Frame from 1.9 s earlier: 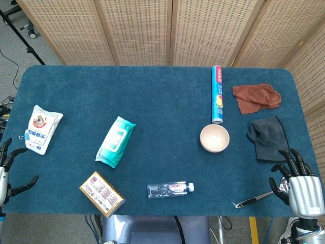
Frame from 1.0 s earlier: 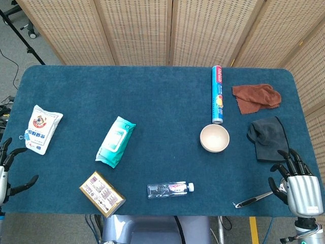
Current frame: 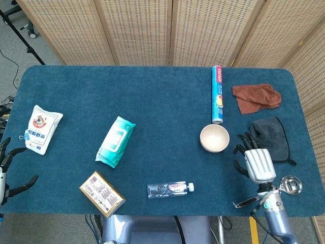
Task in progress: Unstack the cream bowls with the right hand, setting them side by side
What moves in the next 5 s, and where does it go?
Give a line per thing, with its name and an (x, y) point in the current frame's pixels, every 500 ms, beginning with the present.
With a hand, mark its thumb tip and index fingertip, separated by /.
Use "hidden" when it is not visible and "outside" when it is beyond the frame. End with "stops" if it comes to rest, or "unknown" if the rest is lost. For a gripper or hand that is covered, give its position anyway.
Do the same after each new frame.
right robot hand: (235, 161)/(234, 153) (221, 155)/(219, 144) (216, 155)/(214, 145) (217, 154)/(215, 145) (219, 153)/(217, 144) (220, 152)/(219, 144) (221, 152)/(220, 144) (222, 151)/(221, 145) (223, 151)/(223, 148) stops

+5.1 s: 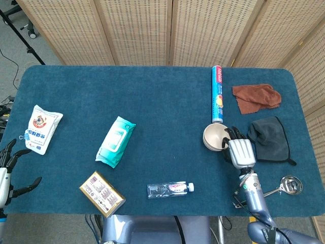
cream bowl: (218, 136) (220, 132) (216, 128) (205, 127) (193, 129) (189, 132) (191, 139) (187, 145) (185, 149) stops
left robot hand: (41, 177)/(31, 150) (41, 177)/(31, 150) (41, 177)/(30, 150) (39, 177)/(27, 150) (34, 178)/(21, 149) (31, 178)/(18, 150) (29, 178)/(13, 150) (24, 178)/(7, 150) stops
right robot hand: (223, 149)/(223, 147) (224, 145)/(224, 143) (221, 141)/(221, 139) (210, 140)/(209, 138) (198, 142)/(197, 140) (194, 146)/(193, 143) (197, 153)/(197, 151) (192, 158)/(191, 156) (191, 162)/(190, 156) (191, 162)/(189, 148) (194, 163)/(191, 145)

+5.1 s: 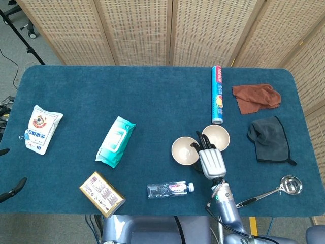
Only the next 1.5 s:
left robot hand: (26, 178)/(9, 150) (27, 178)/(10, 149) (29, 176)/(15, 149) (37, 177)/(23, 150)
right robot hand: (194, 163)/(191, 145) (206, 163)/(200, 138) (241, 154)/(240, 132) (284, 173)/(286, 149)

